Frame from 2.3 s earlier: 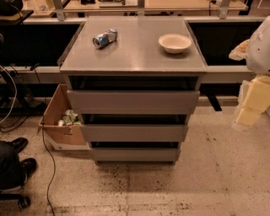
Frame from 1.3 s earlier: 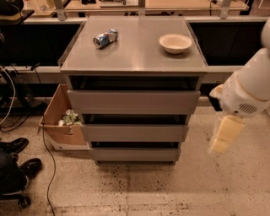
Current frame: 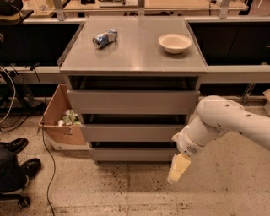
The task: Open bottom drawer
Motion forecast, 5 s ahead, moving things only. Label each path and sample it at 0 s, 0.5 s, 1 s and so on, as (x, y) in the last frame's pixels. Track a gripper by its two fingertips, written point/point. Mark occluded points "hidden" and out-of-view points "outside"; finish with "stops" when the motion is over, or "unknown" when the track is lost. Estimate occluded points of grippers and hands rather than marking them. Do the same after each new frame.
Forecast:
robot gripper with yellow fingers: (170, 181)/(173, 139) (162, 183)/(167, 143) (154, 185)/(161, 147) (146, 187)/(155, 154) (137, 185)/(148, 155) (131, 182)/(143, 154) (131, 184)/(144, 157) (132, 183)/(147, 157) (135, 179)/(149, 154) (135, 171)/(149, 146) (135, 167)/(149, 143)

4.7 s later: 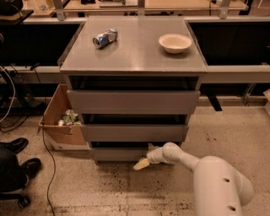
gray drawer: (135, 148) (135, 148) (135, 148) (135, 151) (134, 153) (135, 152) (135, 155) (135, 160) (135, 165) stops
robot gripper with yellow fingers: (135, 168)/(149, 144) (135, 167)/(149, 143) (136, 163)/(147, 144) (139, 159)/(145, 149) (139, 160)/(143, 154) (139, 162)/(144, 151) (140, 176)/(152, 154) (143, 177)/(150, 165) (144, 182)/(148, 173) (145, 182)/(148, 176) (146, 178)/(147, 173)

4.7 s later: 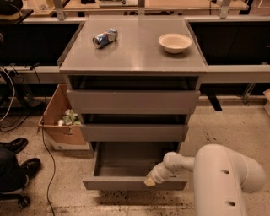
gray drawer: (135, 166) (135, 166) (135, 166) (135, 167) (135, 167) (135, 167) (135, 167) (135, 168) (135, 170) (135, 171) (135, 172)
robot gripper with yellow fingers: (145, 183)/(147, 177) (146, 175)/(147, 171) (146, 168)/(146, 165) (147, 164)/(146, 162) (148, 169)/(147, 167) (148, 175)/(147, 173) (148, 177)/(147, 175) (146, 179)/(145, 177) (142, 183)/(141, 181) (141, 185)/(140, 183) (140, 187)/(139, 186)

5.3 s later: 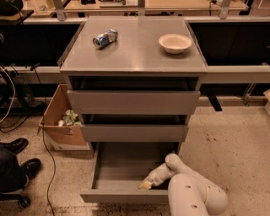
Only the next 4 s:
gray drawer: (135, 173) (135, 175) (134, 176) (134, 178) (134, 179) (135, 181) stops
robot gripper with yellow fingers: (140, 189)/(138, 187) (139, 192)/(138, 190) (139, 194)/(138, 192) (139, 197)/(137, 195) (138, 200)/(137, 198) (138, 204)/(137, 202) (140, 205)/(139, 202) (152, 189)/(151, 186) (161, 177)/(161, 174)

